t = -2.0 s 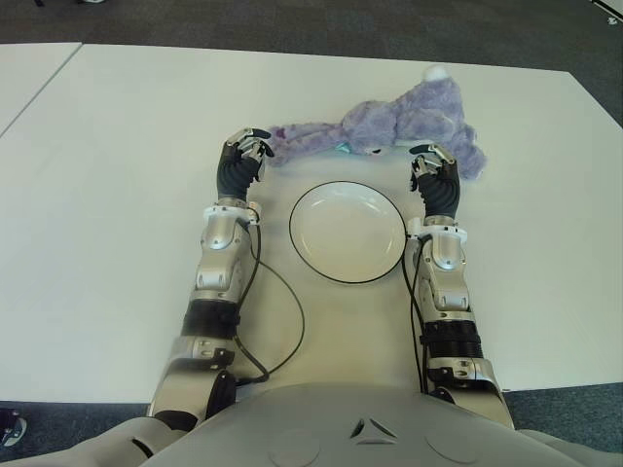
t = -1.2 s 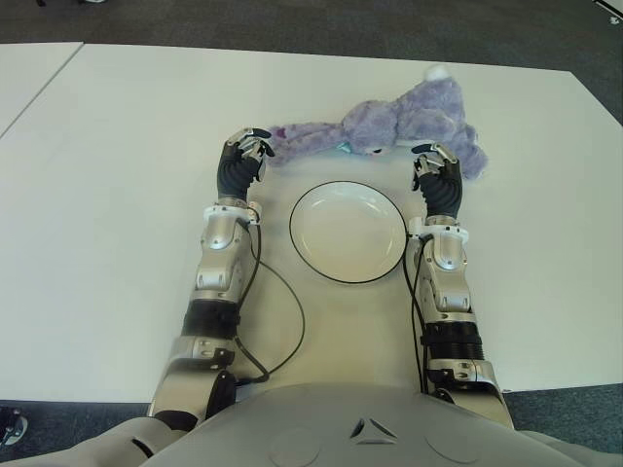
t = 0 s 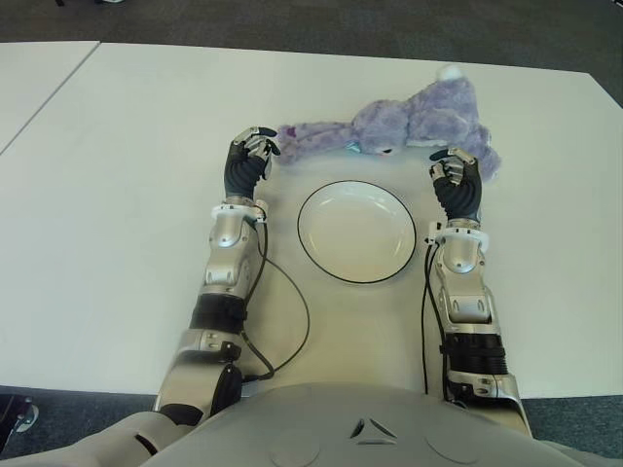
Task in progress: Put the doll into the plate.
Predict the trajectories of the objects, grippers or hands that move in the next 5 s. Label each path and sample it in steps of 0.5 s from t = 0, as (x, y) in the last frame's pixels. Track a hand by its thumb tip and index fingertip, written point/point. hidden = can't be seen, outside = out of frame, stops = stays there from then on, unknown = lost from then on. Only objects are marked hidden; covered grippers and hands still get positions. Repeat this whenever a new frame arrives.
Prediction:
right robot hand: (433, 169)/(429, 158) (440, 142)/(436, 131) (445, 135)/(441, 126) (451, 128)/(448, 117) (451, 120)/(452, 100) (437, 126)/(445, 83) (427, 137)/(435, 99) (427, 139)/(432, 106) (431, 131)/(434, 99) (440, 114)/(444, 81) (449, 97)/(455, 60)

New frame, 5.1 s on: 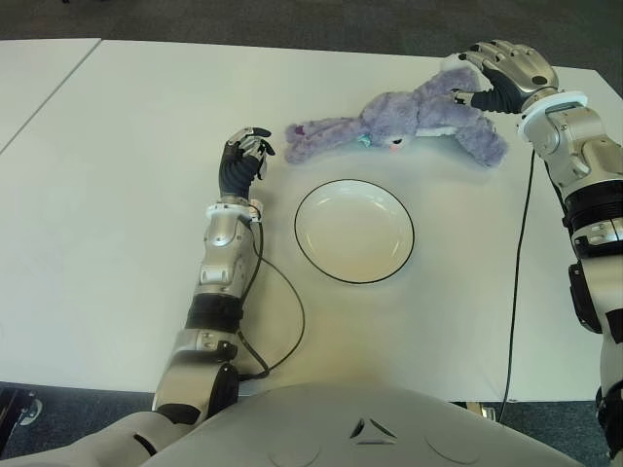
right robot hand: (451, 93)/(458, 56) (456, 79)/(464, 38) (457, 80)/(460, 37) (454, 91)/(449, 50) (445, 90)/(454, 44) (436, 89)/(458, 38) (447, 61)/(459, 30) (444, 69)/(455, 39) (436, 88)/(449, 52) (431, 104)/(443, 62) (433, 110)/(441, 62)

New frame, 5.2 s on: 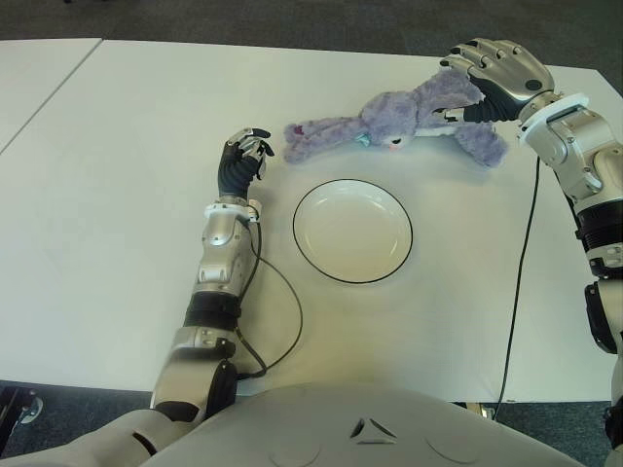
purple plush rabbit doll: (416, 118) (416, 118) (416, 118) (419, 118) (419, 118) (420, 118) (425, 119) (429, 121) (437, 126) (445, 128) (450, 114)
left robot hand: (273, 155)/(271, 134) (273, 154)/(271, 134) (273, 154)/(271, 133) (274, 152)/(272, 131) (270, 150)/(267, 129) (267, 148)/(263, 127) (262, 147)/(257, 126) (260, 147)/(255, 125) stops
right robot hand: (434, 112)/(440, 62) (431, 113)/(433, 65) (429, 115)/(425, 69) (419, 124)/(414, 83) (418, 127)/(418, 89) (419, 131)/(424, 96) (422, 132)/(430, 100) (429, 132)/(436, 103) (439, 134)/(444, 106) (449, 134)/(454, 107) (458, 125)/(466, 99)

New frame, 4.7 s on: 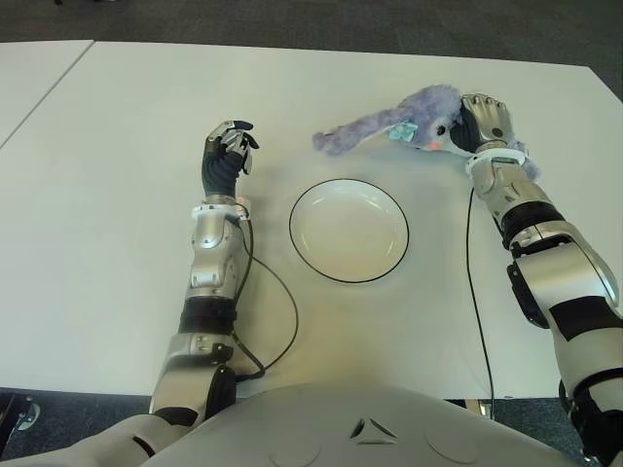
purple plush rabbit doll: (448, 125) (451, 109) (456, 97) (457, 92) (458, 84) (461, 67) (448, 45) (443, 33) (420, 49) (393, 89) (375, 115)
left robot hand: (258, 148)/(253, 126) (257, 149)/(252, 128) (258, 150)/(254, 130) (261, 152)/(257, 132) (267, 154)/(264, 134) (270, 154)/(268, 134) (273, 153)/(270, 133) (274, 151)/(271, 131) stops
right robot hand: (452, 131)/(458, 106) (462, 121)/(471, 96) (470, 112)/(482, 86) (472, 103)/(485, 78) (477, 90)/(494, 66) (488, 70)/(505, 46) (485, 45)/(501, 23) (481, 30)/(498, 10) (454, 49)/(472, 26) (417, 92)/(435, 71) (396, 120)/(410, 98)

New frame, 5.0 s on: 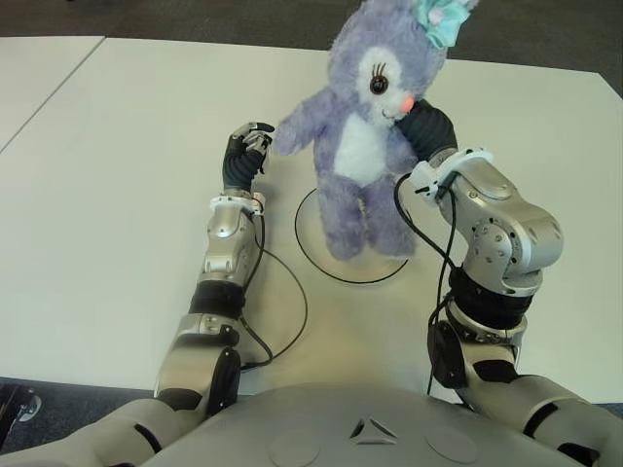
purple plush rabbit doll: (374, 117) (370, 128) (371, 137) (374, 142) (380, 144) (385, 145) (390, 145) (391, 144) (388, 143) (380, 143) (366, 141)
right robot hand: (394, 122)/(409, 99) (386, 136)/(400, 113) (383, 147)/(397, 124) (384, 158)/(396, 134) (386, 162)/(399, 138) (390, 165)/(402, 140) (393, 166)/(404, 142) (393, 166)/(405, 142) (393, 166)/(405, 142) (390, 166)/(403, 142) (381, 162)/(399, 138)

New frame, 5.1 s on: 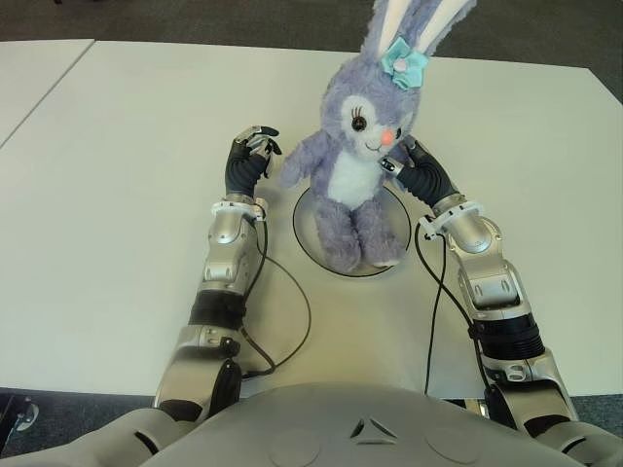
purple plush rabbit doll: (364, 141) (358, 143) (357, 142) (367, 141) (375, 139) (379, 139) (386, 137) (393, 136) (412, 137) (421, 137) (425, 143)
right robot hand: (380, 161)/(398, 137) (378, 161)/(397, 139) (380, 159)/(396, 138) (390, 155)/(405, 135) (411, 147)/(422, 129) (430, 139)/(434, 120) (442, 137)/(442, 119) (451, 134)/(448, 117) (472, 129)/(478, 108) (477, 141)/(490, 109) (480, 147)/(504, 106)

